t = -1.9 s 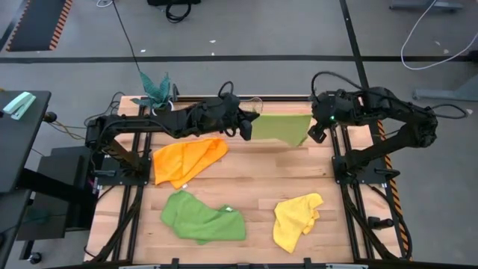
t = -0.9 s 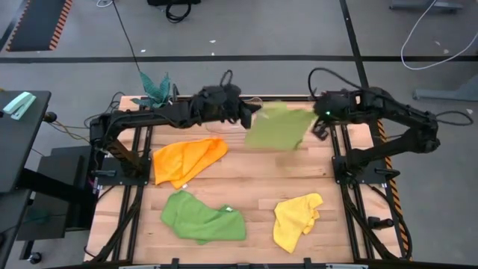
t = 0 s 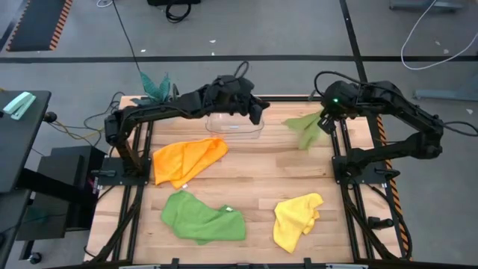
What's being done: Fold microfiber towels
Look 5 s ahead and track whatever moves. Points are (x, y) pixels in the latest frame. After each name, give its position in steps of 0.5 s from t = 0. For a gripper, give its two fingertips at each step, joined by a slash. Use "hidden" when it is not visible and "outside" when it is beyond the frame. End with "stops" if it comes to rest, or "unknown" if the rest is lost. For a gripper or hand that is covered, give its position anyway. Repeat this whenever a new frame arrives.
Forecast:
light green microfiber towel: (307, 129) (310, 127) (305, 120) (302, 123) (298, 117) (297, 119) (296, 120) (296, 119) (297, 119) (297, 118) (300, 117)
robot's left gripper: (270, 106)/(271, 107) (279, 110)/(281, 114) (282, 111)/(284, 116) (285, 118)/(286, 123) (284, 118)/(286, 123) (283, 117)/(285, 121) (283, 117)/(285, 121) (285, 121)/(286, 125) (286, 127)/(287, 129) (287, 128)/(287, 130) (290, 126)/(290, 126)
robot's right gripper: (327, 110)/(327, 110) (326, 102)/(326, 102) (320, 99)/(320, 99) (315, 99)/(315, 99) (310, 96)/(311, 96) (310, 96)/(310, 96) (310, 96)/(310, 96) (310, 95)/(310, 95) (310, 95)/(310, 95) (309, 94)/(309, 94) (315, 92)/(315, 92)

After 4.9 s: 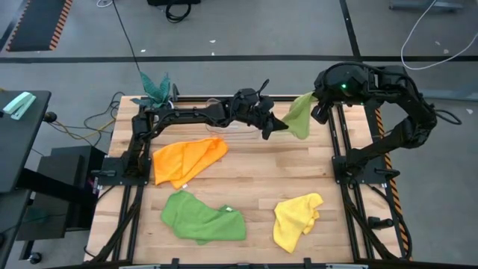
light green microfiber towel: (298, 117) (307, 114) (293, 132) (288, 134) (287, 124) (289, 112) (290, 135) (290, 155) (290, 162) stops
robot's left gripper: (288, 127)/(288, 127) (284, 113)/(284, 113) (272, 115)/(272, 116) (270, 114)/(270, 114) (271, 96)/(271, 96) (274, 97)/(274, 97) (273, 127)/(273, 127) (271, 158)/(271, 158) (270, 171)/(270, 172) (266, 157)/(266, 157) (264, 155)/(264, 155)
robot's right gripper: (312, 93)/(312, 93) (327, 92)/(327, 92) (323, 117)/(323, 117) (321, 130)/(321, 130) (325, 114)/(325, 114) (329, 102)/(329, 102) (326, 139)/(326, 139) (325, 163)/(325, 163) (320, 176)/(320, 176) (316, 163)/(316, 163) (315, 154)/(315, 154)

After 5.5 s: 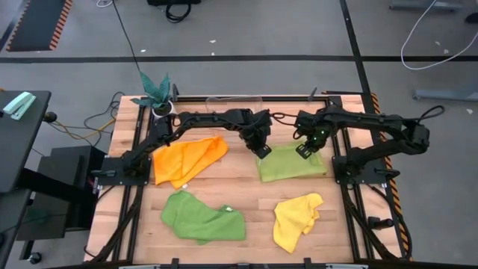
light green microfiber towel: (292, 161) (294, 159) (295, 158) (297, 157) (297, 157) (297, 157) (296, 158) (290, 159) (284, 159) stops
robot's left gripper: (260, 154)/(260, 154) (261, 151)/(261, 151) (260, 149)/(262, 152) (270, 154)/(273, 156) (267, 156)/(268, 157) (266, 156)/(266, 156) (262, 160)/(263, 161) (253, 164)/(254, 165) (253, 156)/(253, 156) (258, 151)/(260, 154) (265, 151)/(266, 153)
robot's right gripper: (312, 150)/(312, 150) (313, 146)/(313, 146) (311, 147)/(314, 145) (311, 142)/(315, 140) (312, 140)/(316, 138) (309, 139)/(313, 138) (309, 139)/(312, 137) (313, 142)/(317, 141) (312, 150)/(316, 148) (306, 156)/(308, 154) (302, 152)/(305, 152)

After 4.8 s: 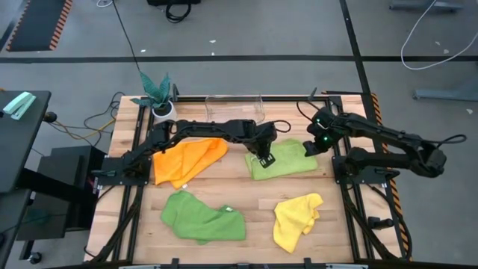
light green microfiber towel: (282, 159) (282, 159) (281, 159) (277, 158) (270, 157) (266, 156) (266, 156) (265, 156) (264, 157) stops
robot's left gripper: (266, 152)/(267, 154) (262, 156)/(264, 158) (253, 159)/(254, 161) (246, 159)/(247, 161) (238, 155)/(239, 157) (239, 152)/(239, 153) (243, 151)/(244, 152) stops
robot's right gripper: (305, 156)/(308, 155) (303, 149)/(306, 149) (303, 150)/(305, 150) (302, 150)/(305, 150) (296, 145)/(299, 145) (297, 146)/(300, 146) (298, 155)/(301, 156) (295, 155)/(298, 155) (289, 156)/(292, 157) (285, 154)/(288, 155) (282, 154)/(282, 154)

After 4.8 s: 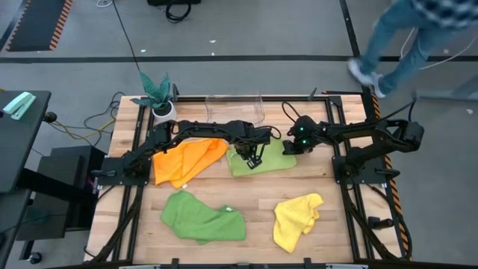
light green microfiber towel: (261, 157) (261, 157) (268, 155) (268, 154) (263, 153) (256, 154) (249, 154) (243, 155) (240, 156) stops
robot's left gripper: (246, 153)/(247, 155) (245, 153)/(246, 155) (248, 145)/(248, 146) (249, 138)/(249, 139) (245, 122)/(246, 123) (236, 105)/(237, 106) (234, 103)/(235, 104) stops
robot's right gripper: (283, 154)/(284, 154) (283, 153)/(283, 153) (292, 149)/(292, 149) (290, 145)/(290, 145) (273, 153)/(273, 153) (258, 151)/(258, 151) (247, 153)/(247, 153) (239, 156)/(240, 155) (235, 159)/(238, 156) stops

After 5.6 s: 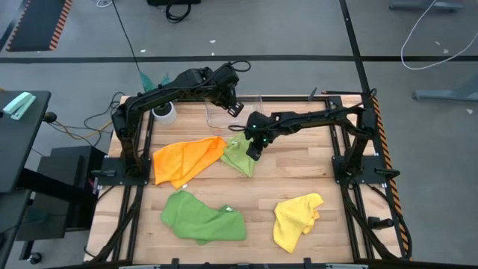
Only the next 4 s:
light green microfiber towel: (239, 155) (239, 155) (239, 155) (245, 156) (263, 158) (274, 159) (278, 157) (279, 155) (280, 153)
robot's left gripper: (231, 102)/(232, 103) (232, 107)/(232, 108) (230, 106)/(231, 107) (232, 111)/(233, 112) (236, 120)/(237, 121) (246, 146)/(246, 147) (267, 169)/(267, 170) (279, 176)/(279, 177) (285, 167)/(285, 168)
robot's right gripper: (249, 151)/(251, 148) (251, 143)/(251, 143) (253, 146)/(253, 146) (261, 151)/(261, 151) (282, 155)/(282, 155) (292, 157)/(292, 157) (286, 153)/(286, 153) (284, 151)/(284, 151) (284, 146)/(284, 146)

